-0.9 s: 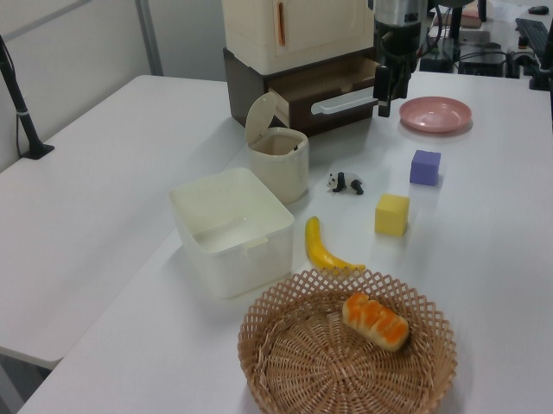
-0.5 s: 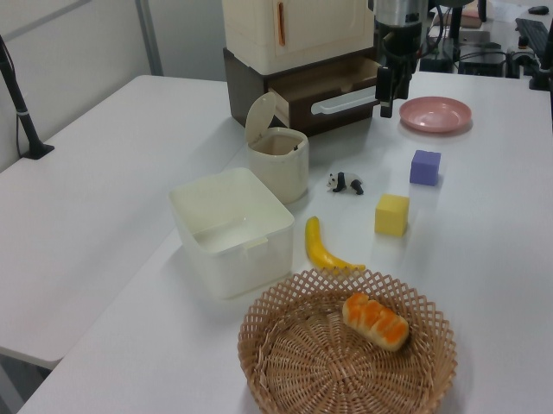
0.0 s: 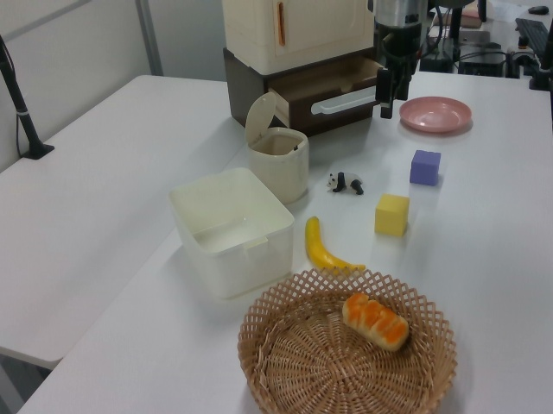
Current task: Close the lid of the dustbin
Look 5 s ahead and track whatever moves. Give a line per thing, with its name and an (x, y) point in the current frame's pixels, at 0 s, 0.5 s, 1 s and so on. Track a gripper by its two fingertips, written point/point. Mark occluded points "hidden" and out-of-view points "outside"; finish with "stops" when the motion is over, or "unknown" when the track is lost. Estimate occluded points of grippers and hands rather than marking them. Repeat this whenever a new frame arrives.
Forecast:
cream dustbin lid: (260, 117) (260, 117) (260, 117) (260, 117) (260, 117) (260, 117) (261, 118) (263, 119) (269, 128) (277, 141) (278, 144)
gripper: (401, 100)/(386, 117) (394, 104)/(384, 117) (346, 96)/(339, 101) (293, 60)/(287, 63) (265, 59)/(262, 61) (256, 73)/(254, 74) (256, 80)/(255, 81) (261, 96)/(260, 96) (271, 112)/(271, 113) (283, 140)/(283, 140) (284, 141)/(284, 141)

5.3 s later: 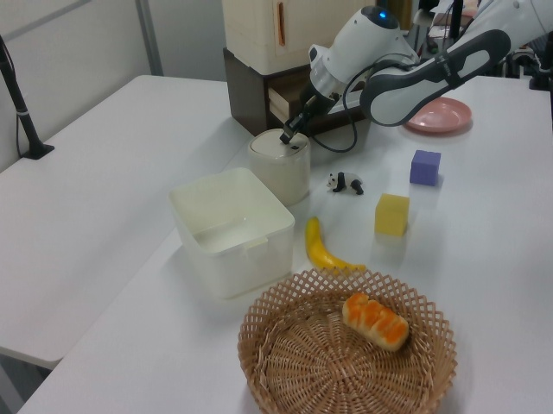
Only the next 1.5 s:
gripper: (284, 141)/(284, 141) (286, 125)/(285, 125) (329, 107)/(325, 110) (380, 96)/(368, 108)

